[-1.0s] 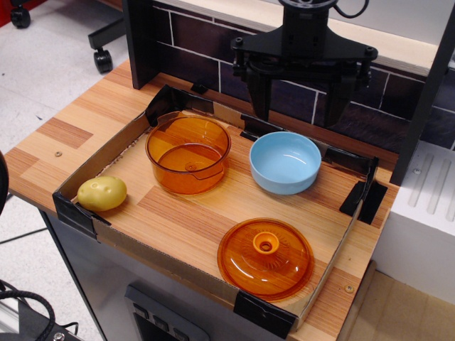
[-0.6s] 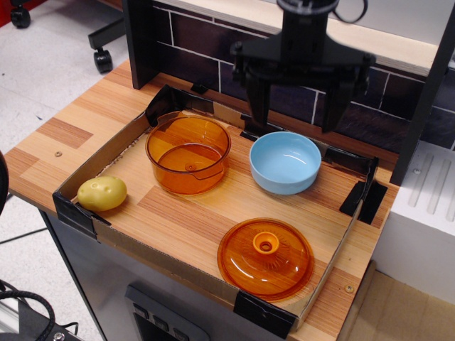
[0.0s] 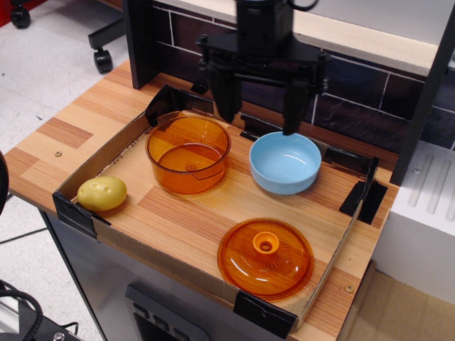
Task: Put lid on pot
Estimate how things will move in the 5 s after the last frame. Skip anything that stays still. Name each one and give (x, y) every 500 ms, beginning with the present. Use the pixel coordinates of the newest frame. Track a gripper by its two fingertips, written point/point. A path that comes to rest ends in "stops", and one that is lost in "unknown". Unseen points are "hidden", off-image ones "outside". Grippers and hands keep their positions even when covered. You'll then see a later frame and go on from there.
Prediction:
transparent orange lid: (265, 259) (265, 259) (265, 259) (265, 259) (264, 259) (255, 248) (230, 196) (200, 150) (182, 143) (184, 139) (184, 139)
black robot gripper: (228, 121)/(289, 134) (217, 205)/(277, 223) (229, 229)/(288, 249) (232, 244)/(288, 263) (240, 247)/(283, 263) (239, 240)/(269, 248) (212, 188)/(243, 193) (182, 145)/(213, 148) (166, 136)/(194, 139) (167, 131)/(197, 133) (161, 126)/(204, 128)

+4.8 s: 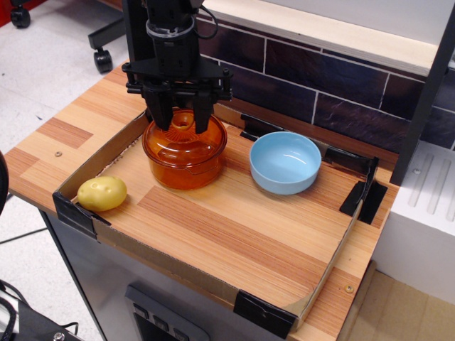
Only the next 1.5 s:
black robot gripper: (164, 130)/(200, 132) (157, 119)/(209, 122) (171, 109)/(227, 119) (176, 109)/(232, 121)

